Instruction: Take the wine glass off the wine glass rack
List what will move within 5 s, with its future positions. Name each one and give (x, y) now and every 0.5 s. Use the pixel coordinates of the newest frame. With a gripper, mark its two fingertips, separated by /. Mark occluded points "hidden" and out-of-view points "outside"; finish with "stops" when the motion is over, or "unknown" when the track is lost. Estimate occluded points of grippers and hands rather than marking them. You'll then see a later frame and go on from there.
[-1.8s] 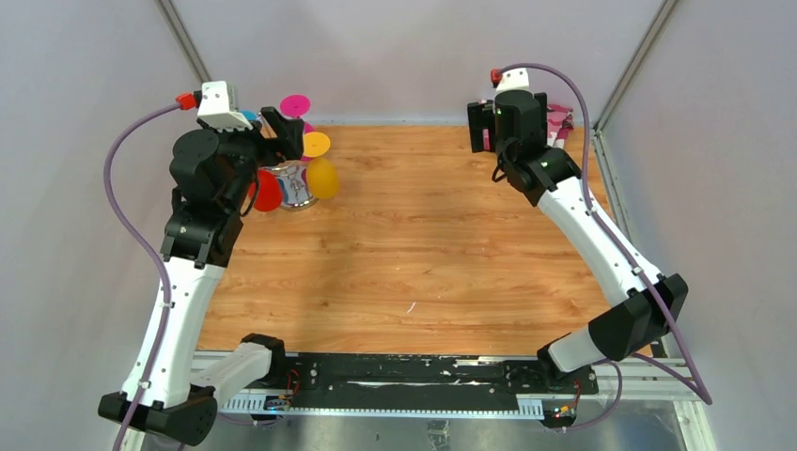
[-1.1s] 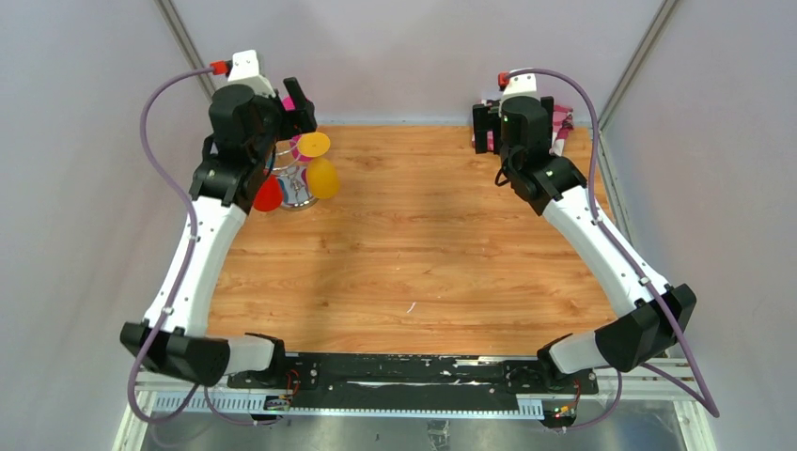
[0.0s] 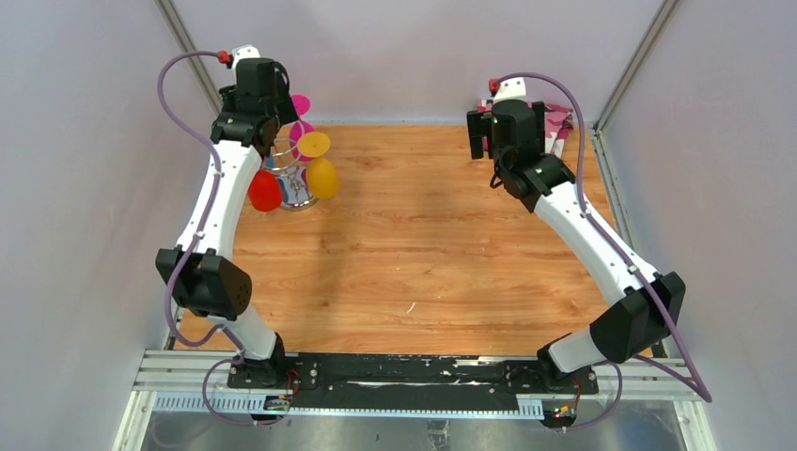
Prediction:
chrome wire wine glass rack: (288, 172) (288, 172) (288, 172) (288, 172) (290, 171) (290, 170) (294, 167) (305, 162) (327, 163) (355, 170) (381, 179)
pink wine glass: (301, 127) (301, 127) (301, 127) (302, 127) (304, 127) (304, 127) (312, 128) (331, 132) (359, 141) (393, 152) (422, 165)
red wine glass: (261, 182) (261, 182) (261, 182) (262, 181) (263, 179) (263, 179) (265, 179) (273, 178) (293, 178) (321, 182) (345, 184)
yellow wine glass: (319, 167) (319, 167) (319, 167) (319, 167) (321, 166) (320, 167) (324, 171) (334, 178) (355, 187) (380, 198) (402, 209)
blue wine glass: (258, 142) (258, 142) (258, 142) (259, 142) (263, 141) (264, 141) (269, 141) (284, 141) (309, 143) (341, 147) (372, 152)
robot's left gripper: (248, 121)/(280, 110) (264, 130)/(287, 123) (261, 127)/(284, 119) (256, 113)/(277, 107) (262, 115)/(269, 113) (261, 115)/(267, 114) (265, 117)/(271, 115) (279, 117)/(285, 115) (316, 120)/(322, 119) (346, 125)/(352, 125) (379, 133)/(385, 134)

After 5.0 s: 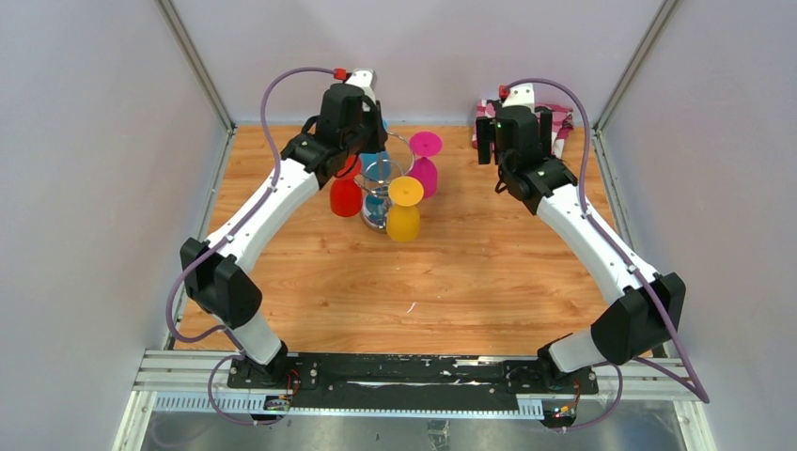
chrome wire wine glass rack: (382, 179) (401, 189) stops
pink wine glass: (423, 166) (446, 180) stops
red wine glass: (346, 184) (365, 195) stops
yellow wine glass: (403, 209) (421, 222) (422, 226) stops
blue wine glass: (374, 152) (395, 160) stops
robot's left gripper: (381, 134)/(387, 135) (401, 146)/(407, 147) (405, 151)/(410, 152) (398, 147)/(408, 148) (381, 143)/(403, 147) (328, 110)/(366, 111) (286, 124)/(335, 124) (277, 139)/(316, 134) (301, 103)/(316, 97) (301, 124)/(299, 113) (290, 139)/(300, 131)
robot's right gripper: (494, 143)/(535, 141) (496, 141)/(538, 139) (495, 143)/(536, 141) (495, 143)/(536, 142) (493, 143)/(535, 142) (490, 143)/(531, 143) (482, 155)/(522, 155) (492, 157)/(526, 163) (488, 152)/(514, 161) (478, 156)/(492, 167) (468, 156)/(475, 166)

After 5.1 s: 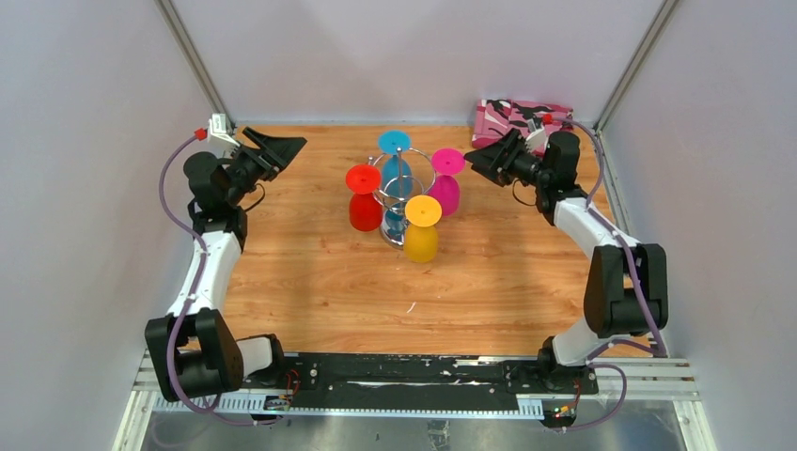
pink wine glass: (445, 183) (445, 183) (444, 181) (443, 178) (454, 176) (501, 146) (501, 103) (444, 88) (416, 86) (417, 86) (392, 94)
robot's left gripper: (292, 148)/(303, 138) (292, 150)/(303, 140) (292, 150)/(303, 140) (292, 150)/(303, 140) (292, 150)/(303, 140) (293, 149)/(306, 139) (340, 96)/(356, 105) (373, 98)/(368, 105) (370, 99)/(363, 110) (350, 99)/(345, 107) (359, 101)/(352, 109)
robot's right gripper: (465, 156)/(471, 165) (454, 157)/(457, 164) (454, 159)/(454, 159) (454, 157)/(454, 157) (463, 153)/(463, 153) (511, 137)/(511, 137) (531, 89)/(531, 89) (490, 72)/(490, 72) (441, 76)/(441, 76) (456, 78)/(456, 78) (422, 86)/(422, 86)

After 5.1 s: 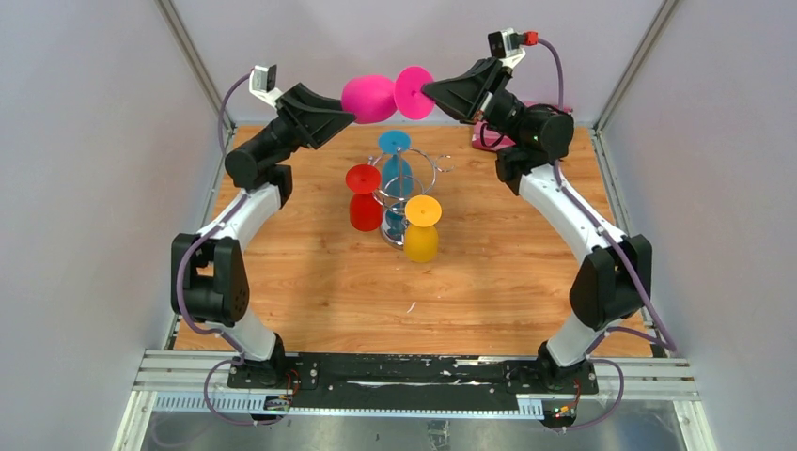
pink wine glass: (385, 96) (370, 107) (358, 112) (328, 79) (281, 58) (281, 133) (281, 160) (287, 166) (286, 163) stops
robot's left gripper: (359, 105)/(353, 113) (348, 118)/(345, 124) (342, 127)/(342, 127) (331, 97)/(332, 98) (288, 45)/(289, 45) (288, 132)/(289, 132) (296, 158)/(297, 158) (301, 162)/(302, 162) (297, 158)/(300, 158) (290, 157)/(304, 156) (277, 123)/(296, 122)
robot's right gripper: (422, 85)/(422, 85) (421, 92)/(421, 92) (414, 90)/(414, 90) (420, 100)/(396, 111) (465, 101)/(444, 112) (488, 100)/(469, 111) (487, 101)/(469, 113) (486, 103)/(468, 115) (484, 105)/(467, 117) (480, 107)/(464, 121) (478, 108)/(462, 122)

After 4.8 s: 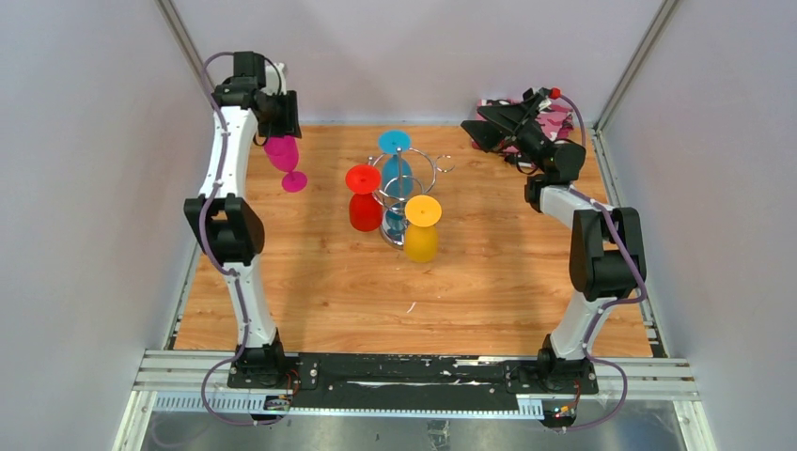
red wine glass: (364, 199) (364, 199) (364, 199) (364, 199) (364, 199) (364, 199) (365, 199) (367, 199) (353, 196) (334, 186) (318, 150)
robot's left gripper: (283, 136)/(301, 135) (295, 119)/(311, 115) (328, 155)/(337, 150) (329, 167)/(340, 160) (341, 181)/(352, 175) (346, 176)/(352, 173) (349, 176)/(351, 175) (349, 176)/(351, 175) (340, 178)/(341, 177) (326, 173)/(327, 172) (309, 138)/(310, 137)
robot's right gripper: (478, 108)/(462, 122) (477, 108)/(461, 122) (478, 113)/(462, 127) (465, 129)/(466, 141) (464, 133)/(466, 146) stops

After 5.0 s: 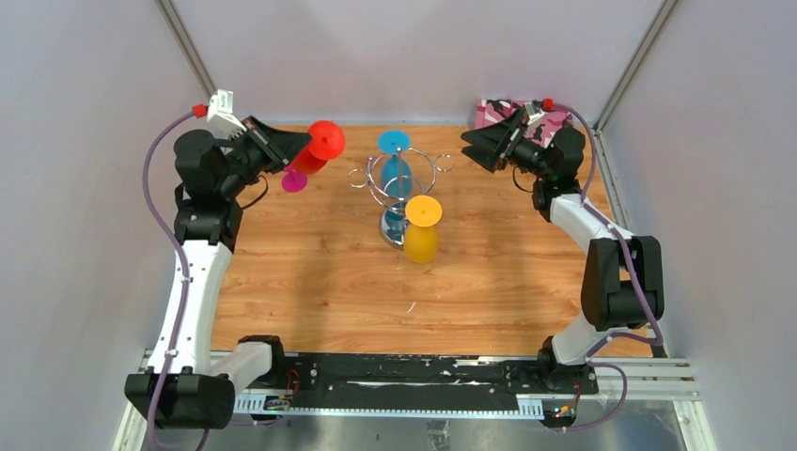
red wine glass: (316, 147) (367, 104) (435, 106) (461, 108) (464, 108) (467, 107) (468, 107) (479, 100) (509, 100) (540, 146) (563, 182)
robot's left gripper: (308, 135)/(309, 135) (354, 92)/(354, 93) (414, 98)/(413, 99) (414, 104)/(413, 104) (417, 100)/(415, 101) (404, 89)/(403, 90) (403, 87)/(401, 88) (372, 61)/(371, 62) (361, 50)/(362, 50) (324, 106)/(325, 105) (336, 131)/(337, 131)
robot's right gripper: (462, 134)/(462, 148) (485, 127)/(484, 139) (512, 101)/(504, 105) (522, 102)/(512, 97) (492, 110)/(478, 100) (489, 111)/(481, 103) (482, 109)/(482, 109) (484, 114)/(484, 114) (504, 89)/(504, 89) (533, 143)/(533, 143) (550, 175)/(550, 175)

